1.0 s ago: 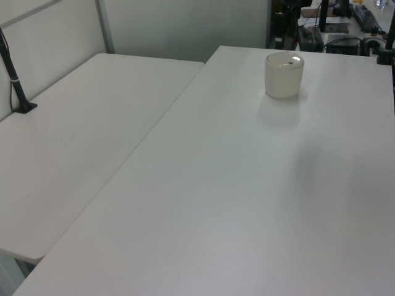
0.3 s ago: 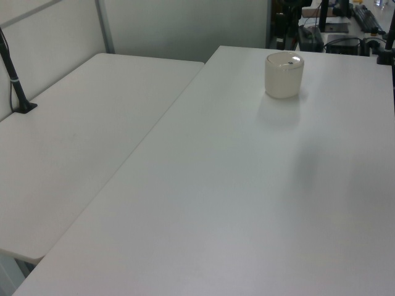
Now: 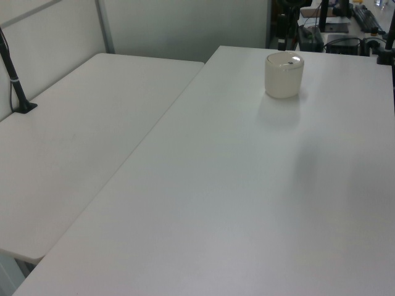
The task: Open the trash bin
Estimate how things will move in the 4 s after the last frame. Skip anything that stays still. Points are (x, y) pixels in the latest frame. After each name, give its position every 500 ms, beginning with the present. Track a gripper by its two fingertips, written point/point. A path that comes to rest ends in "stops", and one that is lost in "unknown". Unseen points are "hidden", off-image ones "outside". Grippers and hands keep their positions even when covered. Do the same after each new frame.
small white trash bin: (284, 75) (284, 75) (284, 75) (284, 75) (284, 75) (284, 75) (283, 74) (283, 69) (283, 67)
gripper: (290, 39)/(282, 51) (289, 49)/(288, 52) (292, 49)/(291, 49) (291, 47)/(291, 47) (288, 54)/(288, 55) (289, 63)/(288, 63) (289, 56)/(288, 56) (281, 49)/(280, 50) (277, 51)/(276, 52)

